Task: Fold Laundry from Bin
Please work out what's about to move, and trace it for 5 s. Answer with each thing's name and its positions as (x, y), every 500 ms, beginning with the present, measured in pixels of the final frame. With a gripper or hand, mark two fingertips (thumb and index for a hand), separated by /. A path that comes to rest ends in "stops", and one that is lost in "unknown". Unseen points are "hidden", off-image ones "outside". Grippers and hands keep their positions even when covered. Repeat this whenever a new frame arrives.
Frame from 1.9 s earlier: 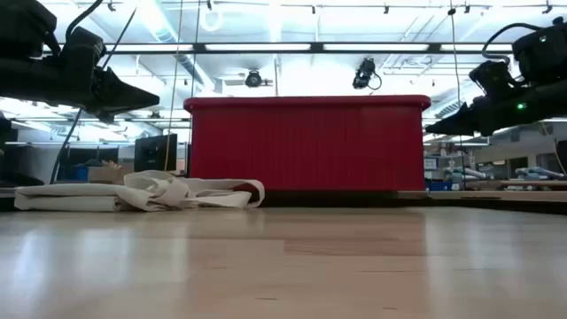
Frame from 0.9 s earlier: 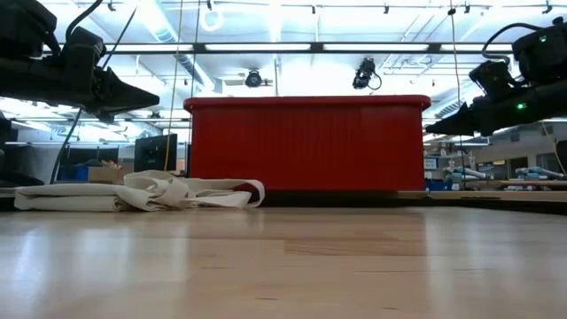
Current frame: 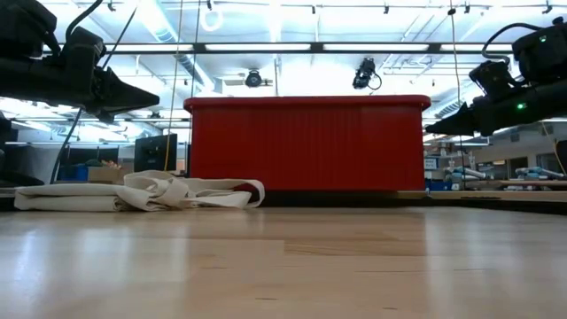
robot's left gripper: (160, 103)/(160, 102) (161, 87)/(161, 86) (158, 59)/(158, 56) (149, 39)/(148, 35) (142, 38)/(141, 35) (175, 0)/outside (243, 1)/outside (265, 15)/(266, 13) (282, 51)/(283, 49) (284, 78)/(286, 77) (261, 111)/(273, 108)
robot's right gripper: (425, 132)/(426, 132) (425, 132)/(426, 132) (425, 132)/(426, 132) (423, 126)/(424, 127) (439, 51)/(438, 57) (418, 12)/(418, 19) outside outside (342, 18)/(344, 23) (337, 54)/(340, 59) (324, 75)/(333, 85)

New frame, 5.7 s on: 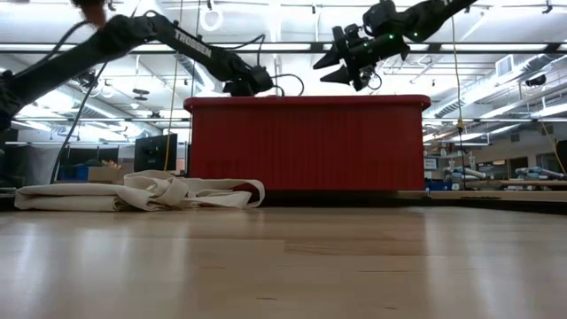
black t-shirt: hidden hidden (279, 137) (283, 111) (297, 97) (293, 91) (292, 85) (289, 82) (290, 80) (290, 80) (297, 83)
human hand: (100, 26)/(89, 13) (66, 52)/(43, 14) outside outside outside outside outside outside outside outside outside
robot's left gripper: (258, 153)/(264, 156) (253, 167)/(254, 167) (283, 96)/(283, 96) (295, 44)/(295, 44) (292, 9)/(292, 9) (292, 9)/(292, 9) outside outside outside outside outside
robot's right gripper: (311, 66)/(318, 79) (308, 64)/(314, 77) (318, 59)/(325, 70) (327, 78)/(335, 85) (322, 53)/(330, 63) (302, 38)/(315, 46) (292, 24)/(312, 26) (286, 29)/(306, 31) (280, 30)/(302, 34) (271, 46)/(296, 45) (306, 48)/(307, 48)

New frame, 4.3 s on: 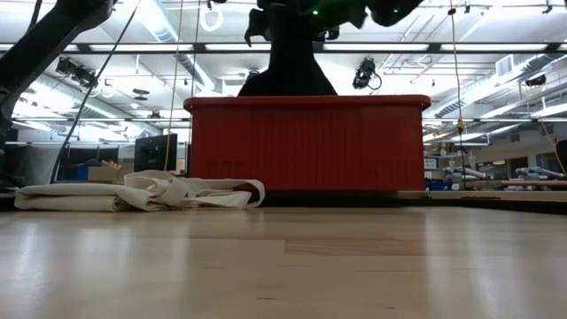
black t-shirt: (290, 80) (290, 80) (308, 89) (326, 75) (339, 82) (351, 89) (350, 90) (346, 90) stops
robot's left gripper: outside outside outside (283, 13)/(283, 12) (279, 40)/(280, 28) (255, 89)/(252, 80) (263, 86)/(259, 85) (267, 85)/(264, 86) (262, 101)/(259, 102) (263, 102)/(262, 102) (273, 98)/(272, 95)
robot's right gripper: (268, 38)/(294, 40) (289, 46)/(297, 46) (344, 50)/(344, 50) (378, 17)/(378, 17) (393, 11)/(393, 11) (393, 31)/(393, 31) (390, 36)/(391, 36) (383, 30)/(383, 31) (378, 24)/(378, 25) stops

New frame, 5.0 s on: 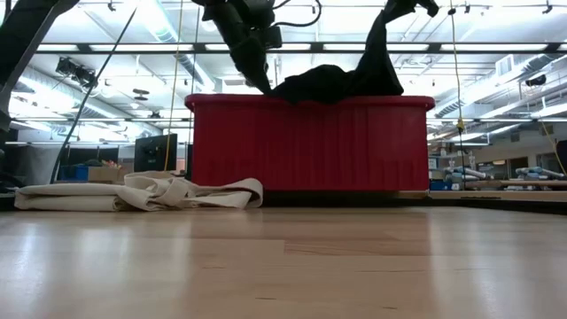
black t-shirt: (342, 90) (343, 90) (334, 89) (316, 79) (296, 57) (293, 40) (291, 30) (298, 23) (307, 16) (307, 12) (302, 10)
robot's left gripper: (273, 98)/(272, 95) (281, 92)/(281, 91) (287, 67)/(287, 67) (258, 17)/(258, 17) outside outside outside outside outside outside outside
robot's right gripper: (378, 25)/(378, 25) (377, 24)/(377, 24) (377, 24)/(378, 25) (377, 21)/(377, 22) outside outside outside outside outside outside outside

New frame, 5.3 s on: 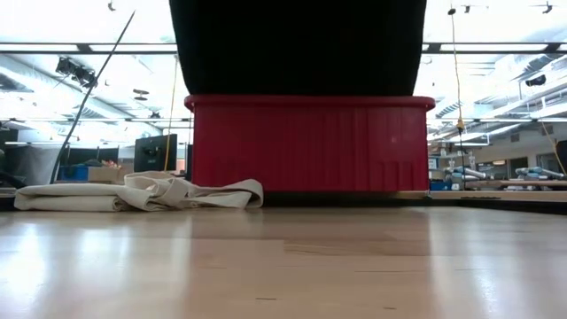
black t-shirt: (299, 9) (286, 46) (273, 84) (270, 123) (279, 164) (275, 177) (270, 202) (268, 220) (270, 227) stops
robot's left gripper: outside outside outside outside outside outside (216, 41)/(219, 38) outside (104, 60)/(117, 45) (93, 114)/(123, 105) (98, 163)/(128, 159)
robot's right gripper: outside outside outside outside outside outside (400, 47)/(402, 54) (408, 9)/(416, 27) (424, 16)/(432, 40) (413, 19)/(421, 49) (420, 22)/(422, 52)

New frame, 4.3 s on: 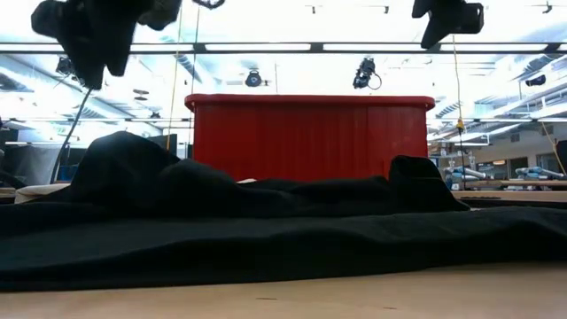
black t-shirt: (270, 227) (270, 227) (270, 226) (270, 226) (270, 226) (270, 225) (275, 213) (292, 173) (346, 173) (433, 134) (426, 133)
robot's left gripper: (98, 92)/(121, 80) (101, 153)/(137, 145) (118, 161)/(121, 160) (167, 127)/(168, 127) (170, 127)/(171, 127) (172, 128)/(173, 127) outside outside outside outside outside
robot's right gripper: (416, 21)/(425, 49) (407, 15)/(413, 46) (439, 80)/(439, 108) (463, 139)/(453, 144) (435, 160)/(424, 152) (419, 190)/(416, 182) (423, 86)/(423, 87) outside outside outside outside

